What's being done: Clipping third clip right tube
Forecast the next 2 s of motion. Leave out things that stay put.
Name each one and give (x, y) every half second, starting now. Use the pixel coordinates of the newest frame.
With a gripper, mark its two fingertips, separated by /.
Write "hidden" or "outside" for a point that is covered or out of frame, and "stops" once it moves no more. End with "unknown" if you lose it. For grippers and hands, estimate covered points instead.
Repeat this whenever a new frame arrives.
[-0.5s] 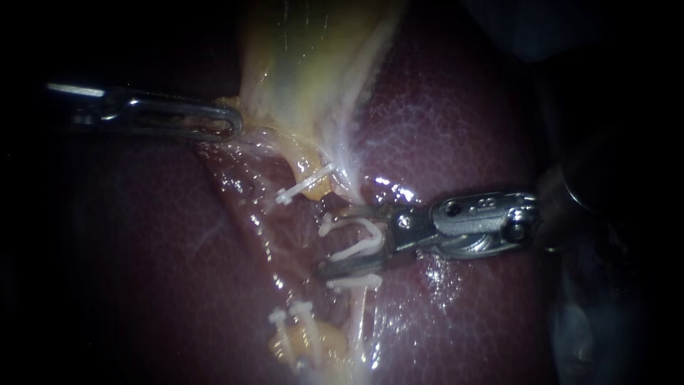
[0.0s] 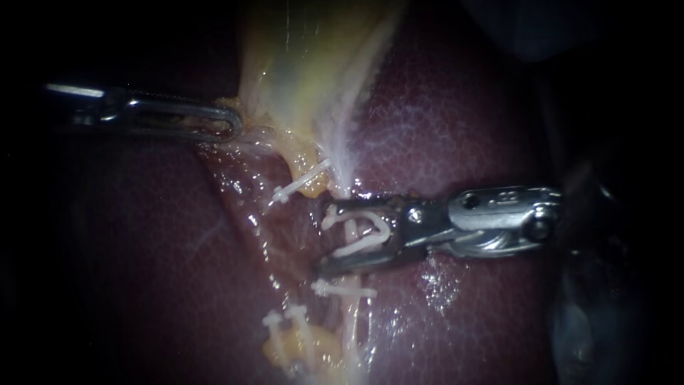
white surgical clip: (358, 230) (401, 222) (374, 222) (339, 222) (328, 209)
thin pale pink tube: (351, 258) (346, 257) (340, 257) stops
right gripper: (327, 205)/(316, 267) (369, 199)/(361, 260) (347, 201)/(338, 254) (309, 205)/(305, 251) (291, 194)/(292, 236)

